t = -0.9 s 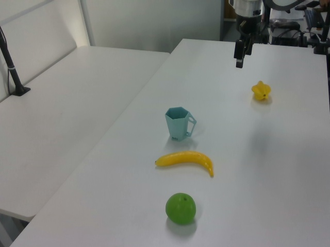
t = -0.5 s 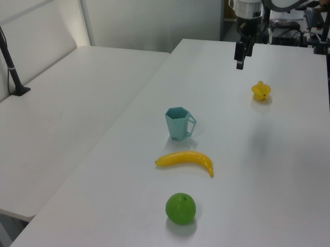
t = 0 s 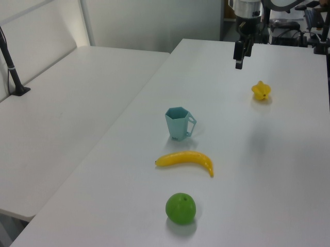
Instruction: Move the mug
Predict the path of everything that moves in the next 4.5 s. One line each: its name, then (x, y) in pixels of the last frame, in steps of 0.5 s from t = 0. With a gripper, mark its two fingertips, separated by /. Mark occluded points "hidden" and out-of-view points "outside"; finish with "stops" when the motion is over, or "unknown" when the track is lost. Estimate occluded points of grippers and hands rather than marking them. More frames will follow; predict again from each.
teal hexagonal mug: (179, 123) (179, 123) (179, 123) (179, 122) (179, 120) (198, 106) (222, 106) (233, 108) (238, 110) (238, 110)
gripper: (249, 59)/(240, 71) (224, 83)/(217, 95) (206, 113)/(198, 126) (196, 128)/(190, 136) (192, 128)/(190, 132) (210, 109)/(208, 113) (240, 111)/(238, 115) (251, 108)/(246, 117) (254, 88)/(246, 104) (253, 49)/(244, 60)

